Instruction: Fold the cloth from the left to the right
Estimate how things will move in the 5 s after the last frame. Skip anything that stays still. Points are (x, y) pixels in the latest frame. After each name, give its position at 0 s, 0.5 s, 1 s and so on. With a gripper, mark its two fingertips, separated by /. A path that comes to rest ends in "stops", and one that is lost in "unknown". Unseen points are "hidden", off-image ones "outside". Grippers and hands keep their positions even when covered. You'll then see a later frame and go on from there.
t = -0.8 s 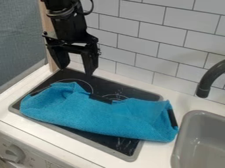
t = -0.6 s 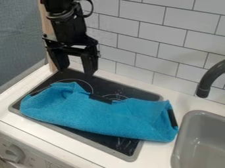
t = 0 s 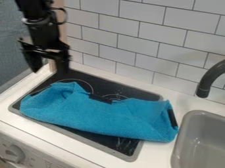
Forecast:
blue cloth: (100, 113) (100, 113) (100, 113) (101, 113) (101, 112) (94, 108) (86, 103) (85, 99) (95, 103) (102, 108) (103, 109)
black robot gripper: (36, 72)/(62, 79) (24, 73)/(47, 80) (24, 83)/(46, 89) (26, 91)/(45, 96) (35, 92)/(44, 95) (30, 87)/(35, 89) (20, 82)/(26, 83) (24, 69)/(30, 70) (57, 70)/(63, 70) (87, 88)/(92, 88) (89, 95)/(103, 98)

